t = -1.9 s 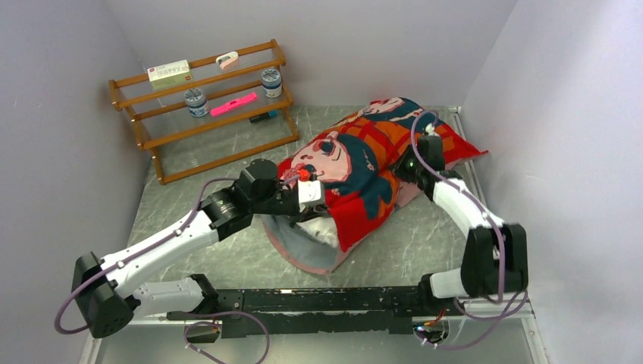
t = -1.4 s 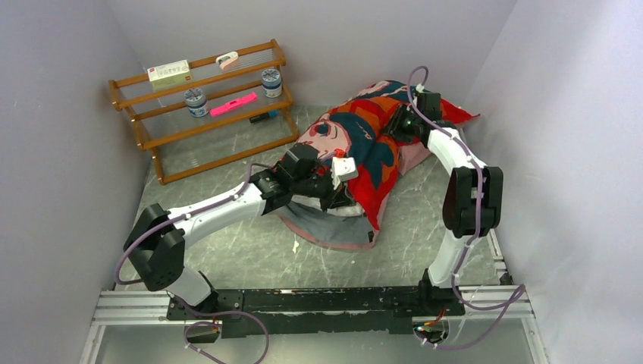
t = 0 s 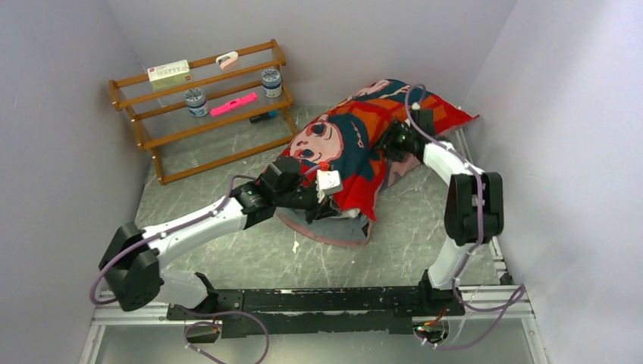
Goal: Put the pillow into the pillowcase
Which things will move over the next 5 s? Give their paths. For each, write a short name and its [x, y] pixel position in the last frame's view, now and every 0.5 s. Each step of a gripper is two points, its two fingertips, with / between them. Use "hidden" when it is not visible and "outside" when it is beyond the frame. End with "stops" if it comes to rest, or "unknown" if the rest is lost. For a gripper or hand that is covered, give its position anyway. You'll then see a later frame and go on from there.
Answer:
robot's left gripper: [341, 214]/[341, 214] [361, 206]/[361, 206] [363, 197]/[363, 197] [365, 195]/[365, 195] [366, 190]/[366, 191] [364, 188]/[364, 188] [364, 187]/[364, 187] [353, 189]/[353, 189] [348, 191]/[348, 192] [343, 199]/[343, 199] [341, 202]/[341, 203]
robot's right gripper: [373, 147]/[381, 153] [375, 151]/[398, 161] [381, 199]/[395, 206] [368, 229]/[378, 233] [354, 235]/[365, 239] [358, 233]/[365, 235] [363, 230]/[363, 230] [352, 212]/[352, 212] [351, 204]/[351, 204] [353, 198]/[353, 198] [353, 192]/[353, 192]

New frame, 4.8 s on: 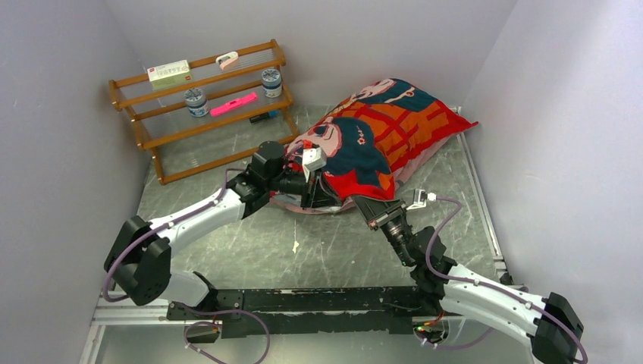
robot's left gripper: [342, 202]/[342, 203] [338, 197]/[339, 203] [334, 193]/[335, 202] [335, 192]/[335, 201] [347, 191]/[348, 192] stops
robot's right gripper: [353, 193]/[353, 193] [353, 191]/[353, 191] [354, 191]/[354, 191] [354, 191]/[354, 191] [353, 189]/[353, 189] [354, 187]/[354, 187] stops

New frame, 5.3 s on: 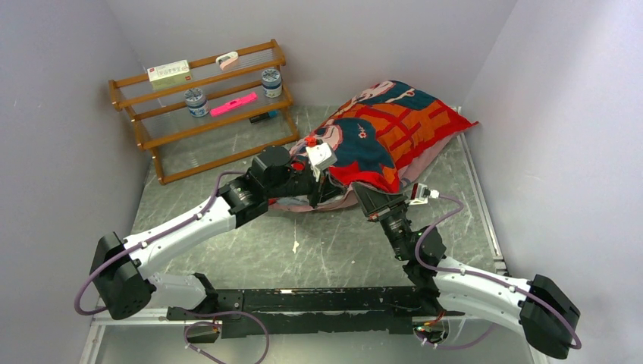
robot's left gripper: [346, 190]/[346, 190] [345, 191]/[346, 196] [341, 191]/[344, 202] [331, 186]/[336, 200] [332, 188]/[335, 199] [341, 192]/[342, 197] [340, 189]/[342, 197] [340, 191]/[342, 198] [341, 192]/[343, 200] [342, 192]/[344, 200] [339, 181]/[344, 198]

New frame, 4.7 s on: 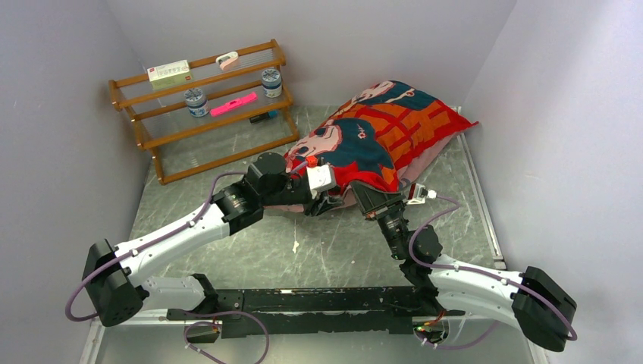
robot's left gripper: [342, 190]/[344, 203] [340, 180]/[347, 200] [341, 183]/[351, 204] [345, 183]/[352, 199] [346, 183]/[352, 197] [347, 184]/[352, 194] [347, 182]/[352, 193] [348, 183]/[351, 190] [349, 185]/[350, 187] [349, 187]/[350, 189] [347, 182]/[354, 197]

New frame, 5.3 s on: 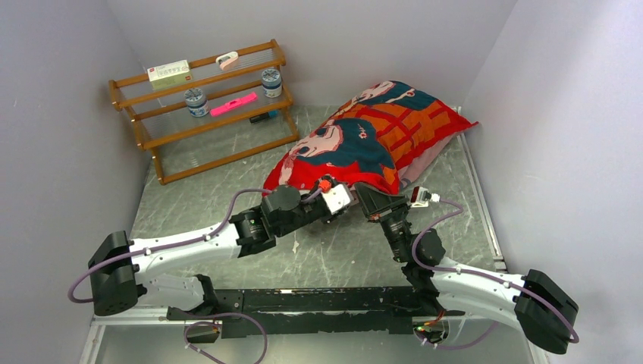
red cartoon-print pillowcase: [369, 147] [369, 147] [369, 147] [369, 147] [369, 147] [369, 147] [370, 153] [367, 163] stops
robot's left gripper: [348, 184]/[355, 198] [349, 185]/[355, 195] [352, 188]/[352, 189] [351, 184]/[356, 195] [354, 188]/[354, 188] [349, 183]/[356, 198] [317, 179]/[328, 196] [275, 168]/[293, 176] [263, 188]/[284, 192] [259, 186]/[277, 185] [287, 207]/[298, 208]
robot's right gripper: [355, 182]/[355, 182] [354, 183]/[354, 183] [356, 182]/[356, 182] [357, 183]/[357, 183] [357, 183]/[357, 183] [357, 184]/[357, 184] [368, 194]/[365, 197] [396, 208]/[398, 226] [372, 196]/[393, 208] [368, 181]/[384, 191] [376, 171]/[390, 180]

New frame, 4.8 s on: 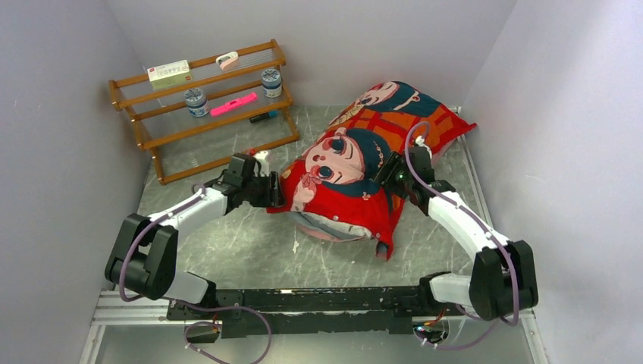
robot's left gripper: [274, 202]/[285, 202] [291, 200]/[303, 201] [303, 242]/[314, 243] [277, 173]/[296, 174] [298, 179]/[299, 179] [312, 192]/[312, 192] [300, 198]/[313, 205] [312, 184]/[324, 200] [335, 225]/[338, 247] [339, 222]/[344, 240] [342, 230]/[345, 249]
robot's right gripper: [374, 176]/[388, 185] [375, 165]/[391, 172] [360, 171]/[382, 173] [365, 192]/[387, 204] [378, 176]/[393, 186] [378, 166]/[392, 173] [382, 159]/[404, 172] [403, 197]/[410, 203] [387, 246]/[392, 252] [380, 252]/[384, 258] [379, 245]/[381, 249]

